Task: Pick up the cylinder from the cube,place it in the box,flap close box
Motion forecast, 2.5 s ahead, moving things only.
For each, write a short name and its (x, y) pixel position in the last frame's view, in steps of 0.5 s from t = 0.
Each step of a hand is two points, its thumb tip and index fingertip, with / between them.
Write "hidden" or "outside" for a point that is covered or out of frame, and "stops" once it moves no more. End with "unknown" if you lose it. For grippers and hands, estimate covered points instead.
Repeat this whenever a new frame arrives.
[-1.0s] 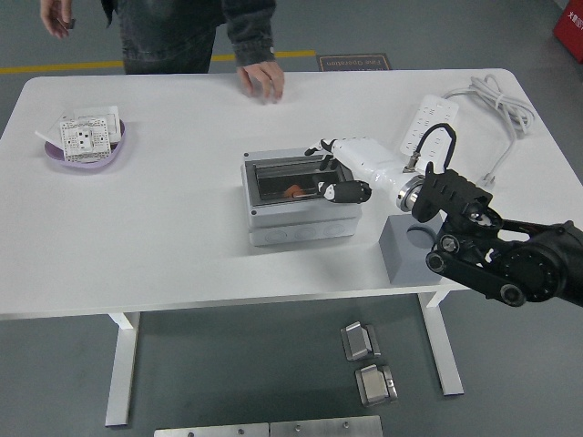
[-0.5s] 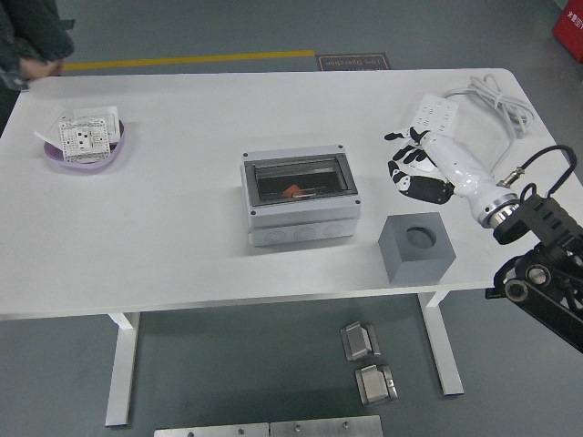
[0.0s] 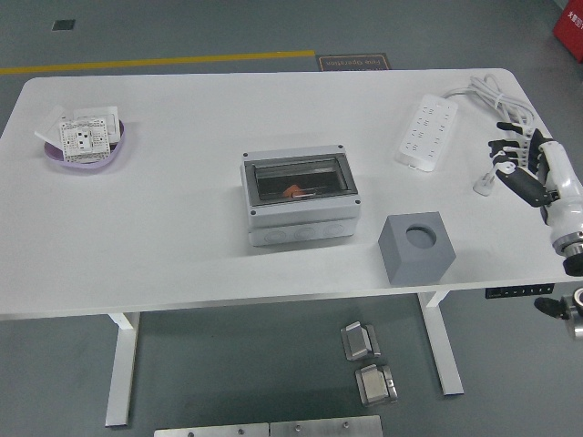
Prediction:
white and black robot hand: (496, 170)/(497, 125) (523, 158)/(573, 121) (474, 172)/(524, 136) (444, 188)/(482, 157) (420, 216)/(458, 174) (410, 225)/(441, 177)

